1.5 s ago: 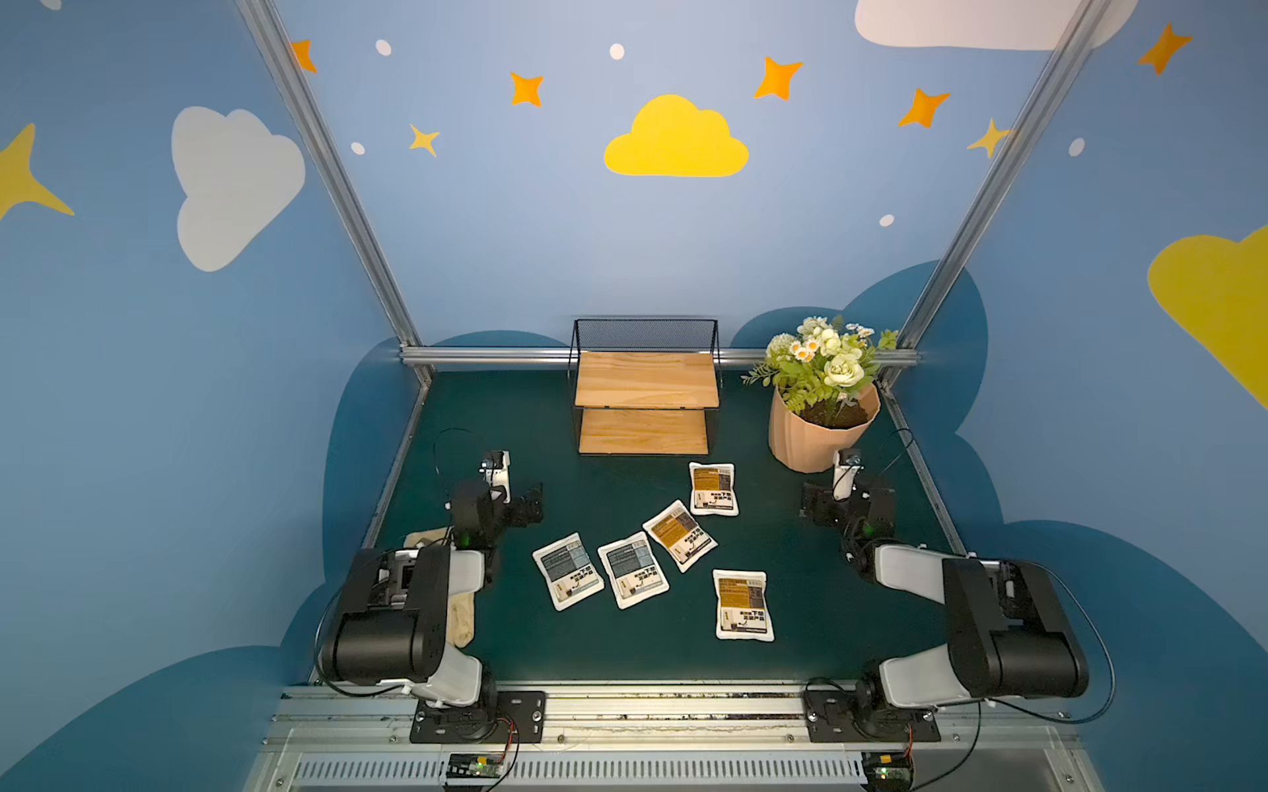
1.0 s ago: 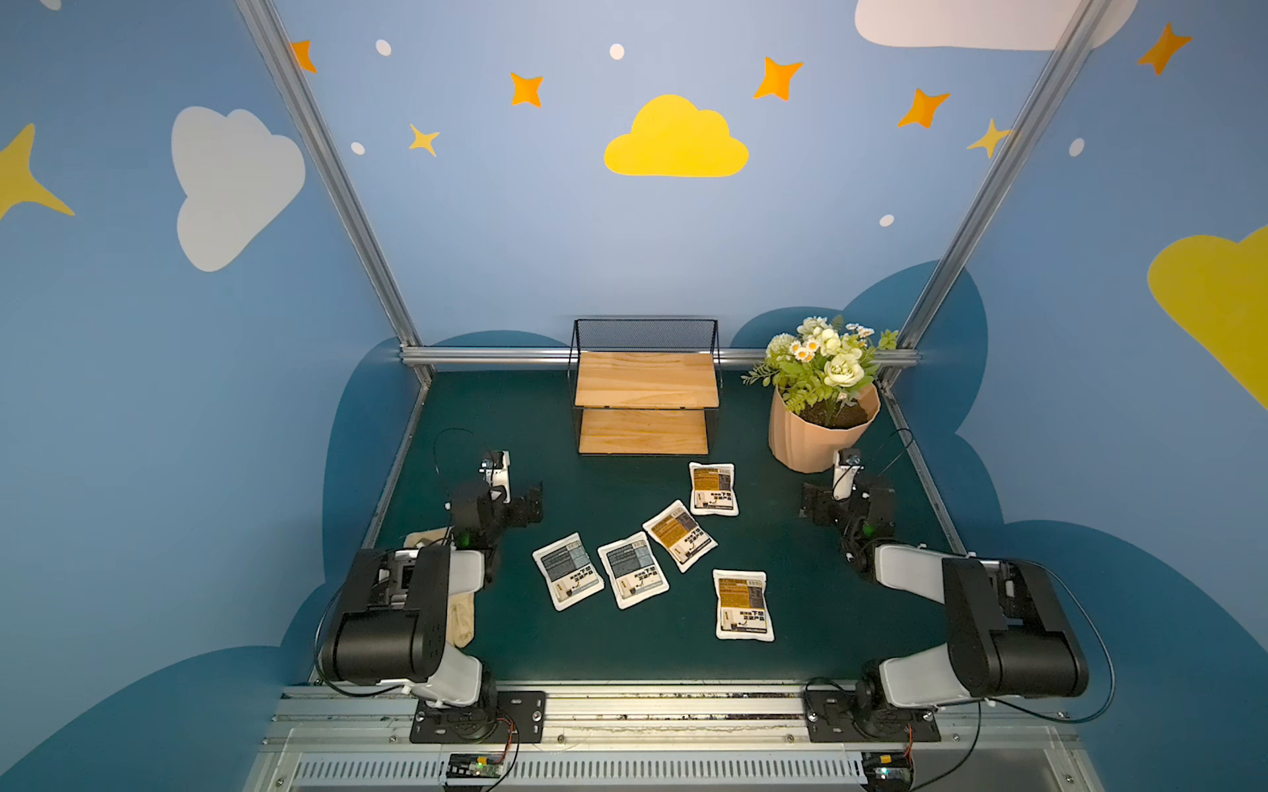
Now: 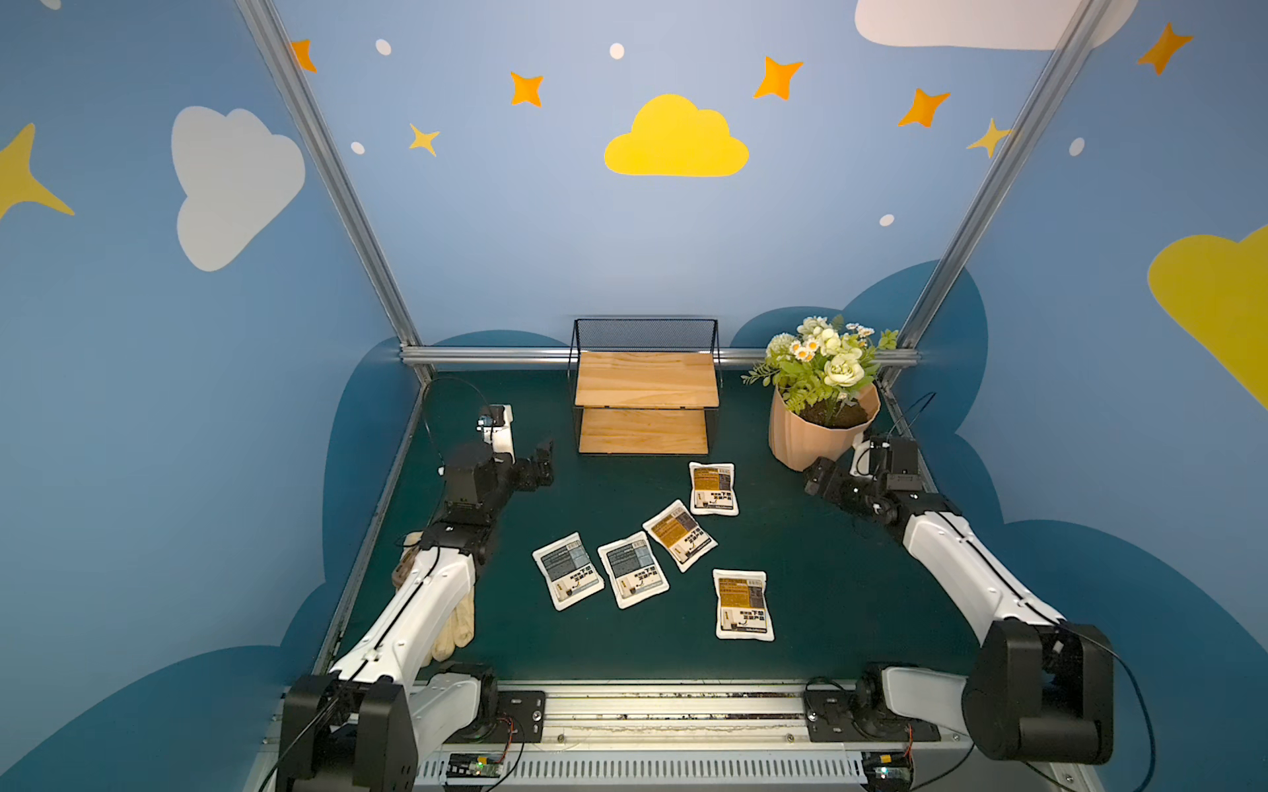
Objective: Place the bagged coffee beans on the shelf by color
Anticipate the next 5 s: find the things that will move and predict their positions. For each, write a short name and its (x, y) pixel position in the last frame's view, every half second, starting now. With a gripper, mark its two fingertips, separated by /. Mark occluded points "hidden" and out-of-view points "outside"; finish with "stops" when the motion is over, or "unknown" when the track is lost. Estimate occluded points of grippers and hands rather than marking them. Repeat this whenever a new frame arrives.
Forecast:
yellow-label coffee bag: (713, 489) (713, 489) (713, 489) (713, 489) (713, 489) (713, 489) (715, 492) (717, 503) (725, 494) (720, 472) (674, 428)
yellow-label coffee bag: (680, 535) (680, 535) (680, 535) (680, 535) (680, 537) (680, 537) (680, 537) (676, 544) (687, 540) (709, 549) (715, 552)
left gripper: (551, 447)/(551, 479) (593, 457)/(593, 486) (635, 467)/(635, 492) (678, 477)/(678, 499) (701, 483)/(695, 505) (701, 490)/(693, 512) (700, 493)/(690, 515) (693, 468)/(686, 496) (634, 450)/(633, 482) (596, 437)/(599, 470) (564, 411)/(573, 443)
right gripper: (816, 461)/(804, 491) (792, 469)/(785, 496) (767, 476)/(766, 500) (743, 483)/(747, 505) (729, 477)/(737, 501) (725, 483)/(734, 504) (723, 494)/(730, 503) (728, 506)/(731, 511) (739, 496)/(741, 500) (734, 474)/(736, 478) (686, 427)/(688, 432)

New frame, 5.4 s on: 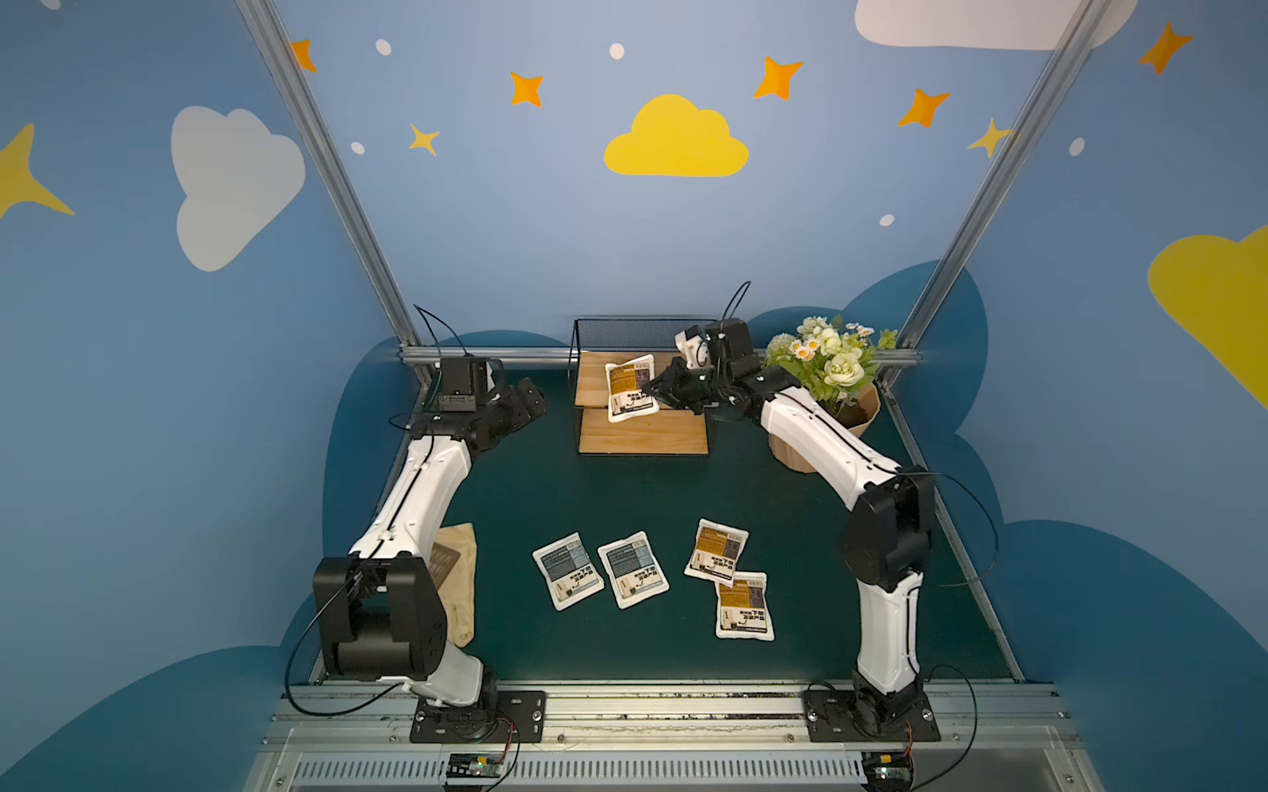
yellow-label coffee bag: (632, 388) (617, 380) (602, 376) stops
left gripper: (531, 382)/(545, 410) (533, 382)/(547, 410) (537, 384)/(551, 412) (539, 386)/(553, 414) (541, 388)/(555, 416) (543, 388)/(555, 418) (580, 420)/(580, 447) (604, 476)/(604, 505) (635, 507)/(635, 535) (647, 513)/(647, 541) (649, 513)/(649, 541)
right gripper: (644, 386)/(646, 390) (628, 379)/(630, 383) (612, 374)/(616, 380) (604, 358)/(618, 380) (602, 352)/(618, 374) (608, 361)/(616, 381) (646, 440)/(656, 457) (707, 499)/(723, 525) (712, 528)/(734, 557) (706, 537)/(722, 557) (705, 541)/(713, 551)

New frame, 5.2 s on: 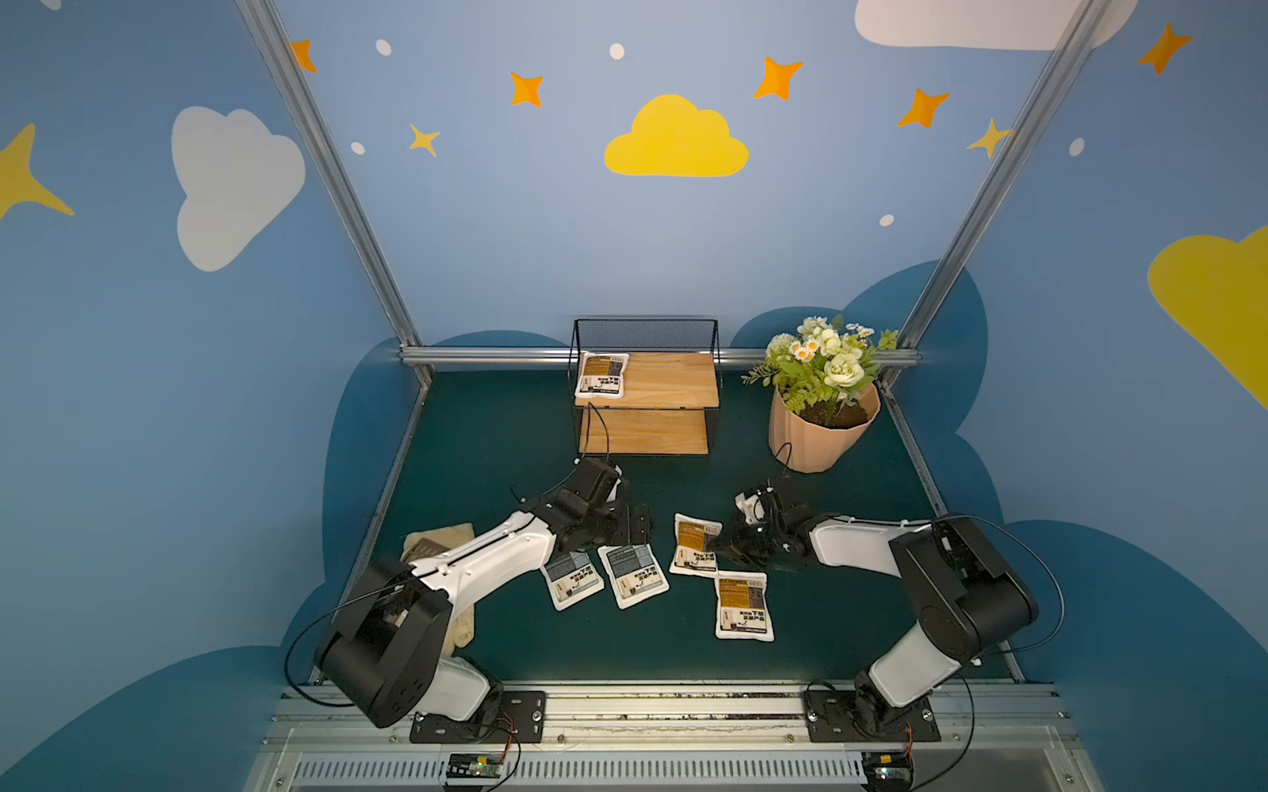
yellow-label coffee bag: (695, 546) (699, 535) (692, 486) (674, 435) (657, 384) (659, 359) (653, 364) (650, 374) stops
left gripper: (650, 513)/(650, 541) (644, 507)/(644, 537) (601, 465)/(603, 494) (587, 436)/(584, 462) (597, 413)/(591, 434) stops
right gripper: (705, 543)/(709, 548) (711, 529)/(713, 533) (704, 482)/(706, 486) (686, 431)/(688, 435) (668, 380)/(670, 384) (668, 355)/(670, 359) (662, 358)/(665, 364) (652, 356)/(664, 372) (646, 356)/(662, 374) stops

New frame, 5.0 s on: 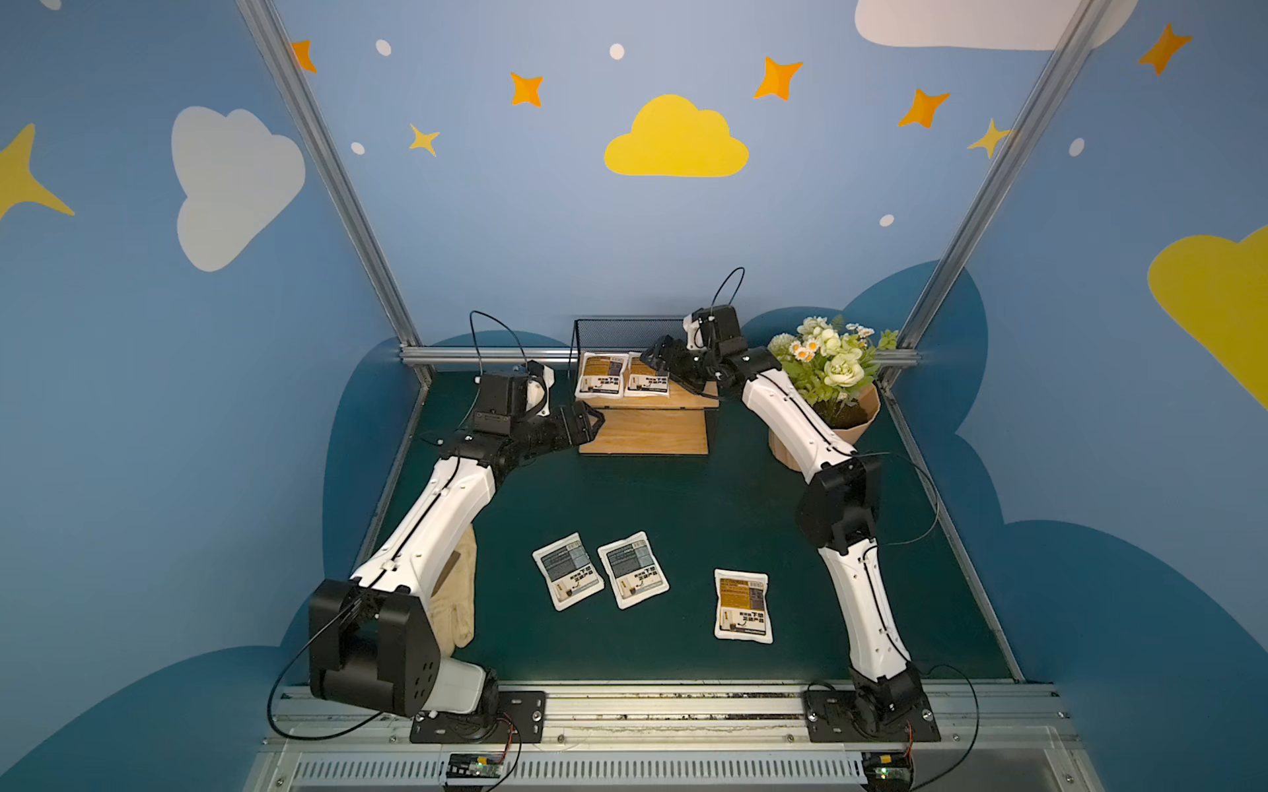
yellow-label coffee bag: (743, 606) (743, 606) (743, 606) (743, 606) (743, 606) (743, 606) (743, 605) (741, 604) (740, 602) (737, 583) (732, 532)
left gripper: (600, 414)/(592, 436) (600, 418)/(592, 440) (610, 448)/(602, 474) (657, 513)/(648, 539) (700, 548)/(688, 573) (726, 567)/(714, 587) (730, 578)/(716, 598) (727, 578)/(713, 598) (728, 577)/(712, 597) (712, 552)/(700, 575) (652, 465)/(648, 500)
right gripper: (642, 354)/(658, 372) (649, 360)/(663, 378) (668, 413)/(681, 431) (724, 518)/(740, 538) (752, 582)/(769, 603) (754, 597)/(768, 614) (753, 600)/(766, 615) (753, 601)/(762, 611) (753, 602)/(756, 607) (751, 583)/(753, 588) (746, 532)/(748, 538)

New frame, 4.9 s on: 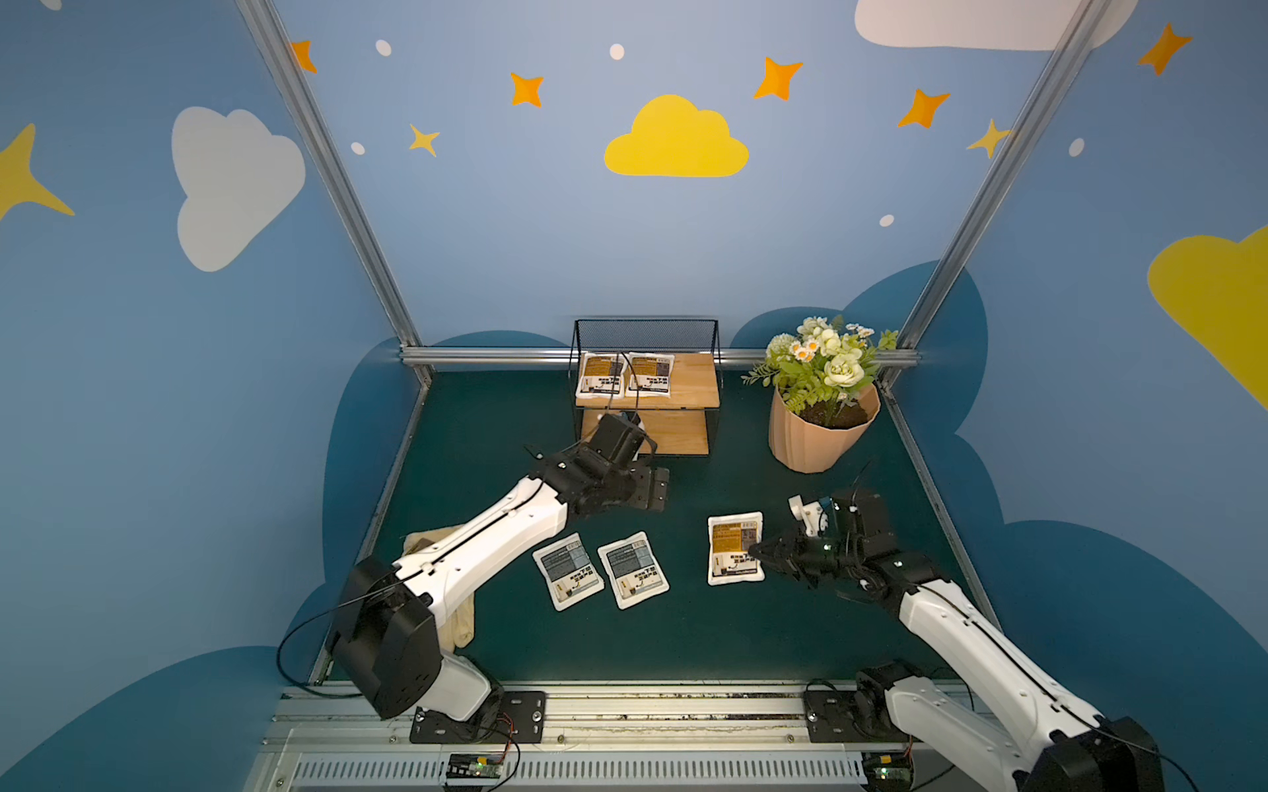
yellow-label coffee bag: (735, 548) (712, 454) (691, 369) (694, 350) (696, 364) (695, 371) stops
left gripper: (668, 473)/(662, 507) (617, 434)/(615, 467) (615, 411)/(608, 437) (619, 411)/(610, 434) (620, 413)/(610, 436) (620, 417)/(610, 439) (619, 419)/(609, 442) (618, 420)/(608, 444) (606, 445)/(600, 473) (594, 483)/(595, 511) (594, 491)/(598, 518)
right gripper: (749, 548)/(751, 554) (725, 455)/(727, 461) (703, 371)/(705, 377) (702, 350)/(704, 356) (701, 360)/(705, 367) (695, 358)/(701, 369) (690, 348)/(694, 365) (672, 364)/(670, 388) (663, 435)/(659, 458) (654, 527)/(649, 550) (630, 582)/(623, 607)

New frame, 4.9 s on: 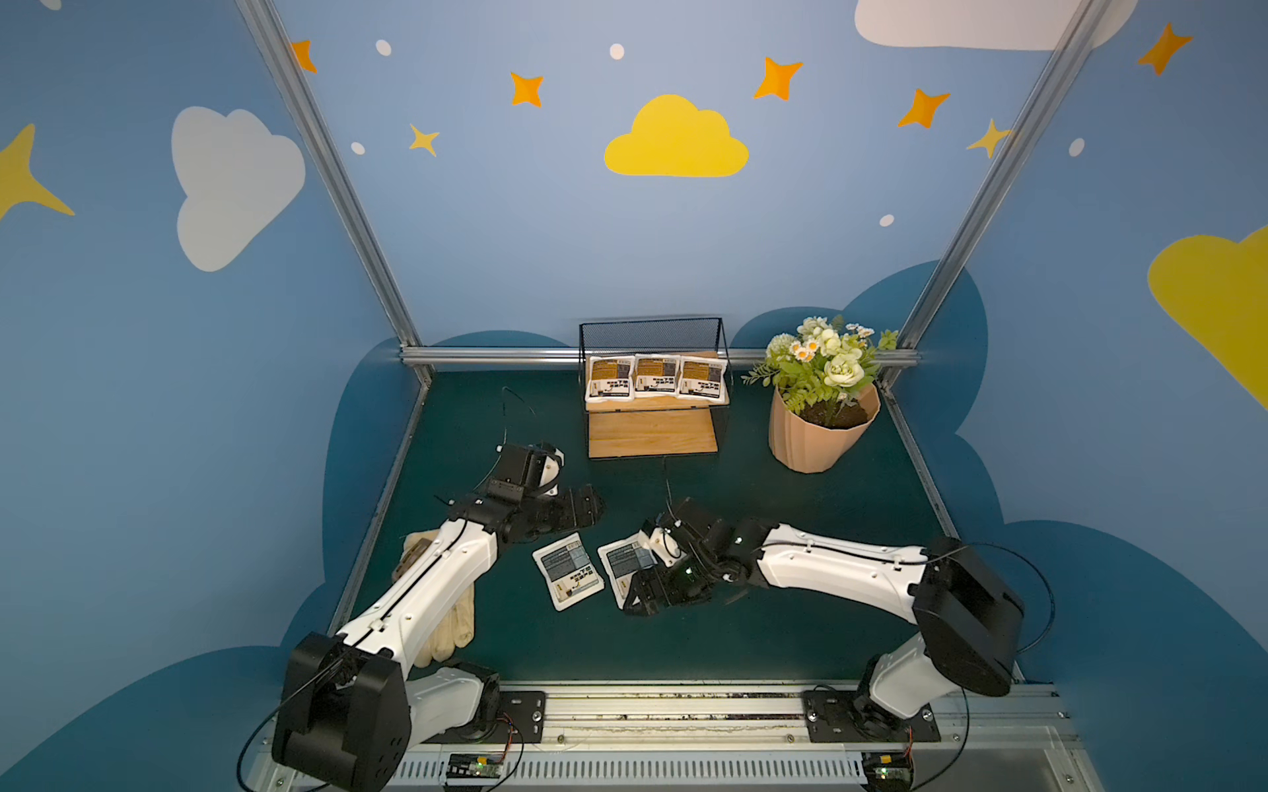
grey-label coffee bag: (634, 568) (634, 568) (623, 540) (622, 539) (620, 537) (620, 538) (622, 537) (634, 525) (640, 481) (626, 438) (620, 428)
left gripper: (592, 491)/(596, 519) (598, 491)/(602, 517) (621, 506)/(619, 530) (628, 509)/(626, 529) (630, 513)/(624, 531) (630, 513)/(624, 531) (621, 507)/(616, 525) (567, 465)/(571, 487) (557, 479)/(561, 495) stops
right gripper: (632, 584)/(624, 610) (624, 572)/(618, 598) (639, 524)/(650, 542) (642, 528)/(661, 550) (636, 531)/(656, 552) (637, 539)/(647, 550) (639, 542)/(643, 546) (648, 527)/(652, 531) (650, 489)/(654, 493) (630, 447)/(634, 451) (623, 436)/(627, 440)

